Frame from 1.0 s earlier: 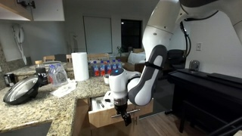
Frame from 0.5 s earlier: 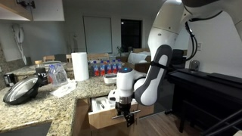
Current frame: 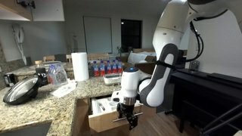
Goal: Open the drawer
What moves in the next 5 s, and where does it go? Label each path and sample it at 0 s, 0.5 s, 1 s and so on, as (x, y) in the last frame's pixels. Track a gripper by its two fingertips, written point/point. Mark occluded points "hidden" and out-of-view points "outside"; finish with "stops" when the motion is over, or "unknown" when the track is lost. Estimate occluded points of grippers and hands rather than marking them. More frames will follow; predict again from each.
wooden cutlery drawer: (119, 108) (121, 109) (122, 110) (122, 111) (123, 112) (124, 113) stops
gripper: (121, 119)/(130, 129) (122, 121)/(132, 132) (123, 124)/(134, 134) (124, 125)/outside (124, 126)/outside (125, 129)/outside (126, 130)/outside (126, 130)/outside (126, 129)/outside (126, 129)/outside outside

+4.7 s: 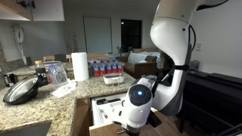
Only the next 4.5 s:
gripper: (126, 129)/outside outside outside (118, 134)/outside (116, 96)/(119, 116) (122, 69)/(116, 81) (143, 63)/(134, 69) (159, 66)/(147, 70) (170, 50)/(150, 52) (176, 47)/(154, 47)

